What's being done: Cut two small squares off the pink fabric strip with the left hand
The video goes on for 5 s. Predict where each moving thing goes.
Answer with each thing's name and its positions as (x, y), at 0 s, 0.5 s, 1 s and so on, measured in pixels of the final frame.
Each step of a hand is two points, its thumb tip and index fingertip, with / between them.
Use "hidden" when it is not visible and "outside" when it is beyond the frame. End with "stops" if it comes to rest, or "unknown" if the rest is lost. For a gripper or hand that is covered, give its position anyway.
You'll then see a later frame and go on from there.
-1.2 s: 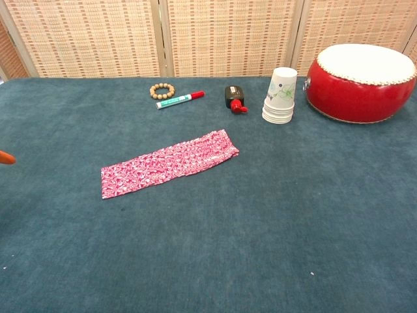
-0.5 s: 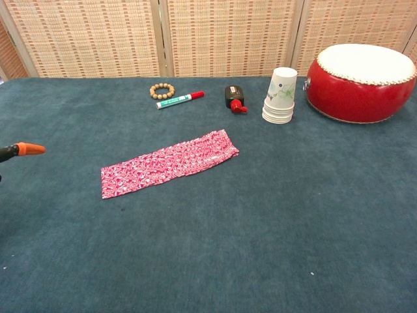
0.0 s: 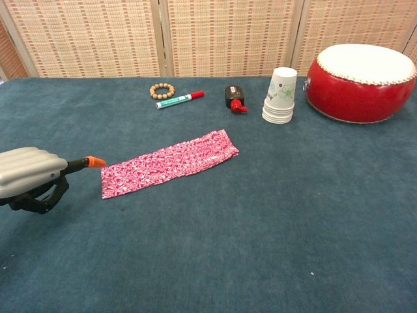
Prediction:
pink patterned square card: (115, 181) (115, 181) (112, 180) (81, 180) (51, 189) (45, 198) stops
pink patterned square card: (135, 174) (135, 174) (135, 174) (135, 174) (135, 174) (135, 174) (134, 174) (124, 168) (98, 157) (77, 152) (72, 153)
left robot hand: (44, 209)/(106, 164) (53, 217)/(113, 174) (51, 218)/(107, 181) (20, 219)/(74, 182) (15, 209)/(69, 168) (53, 196)/(114, 152) (80, 207)/(135, 171) (75, 203)/(125, 173) (55, 190)/(101, 162) (40, 179)/(84, 149) (29, 162)/(62, 130)

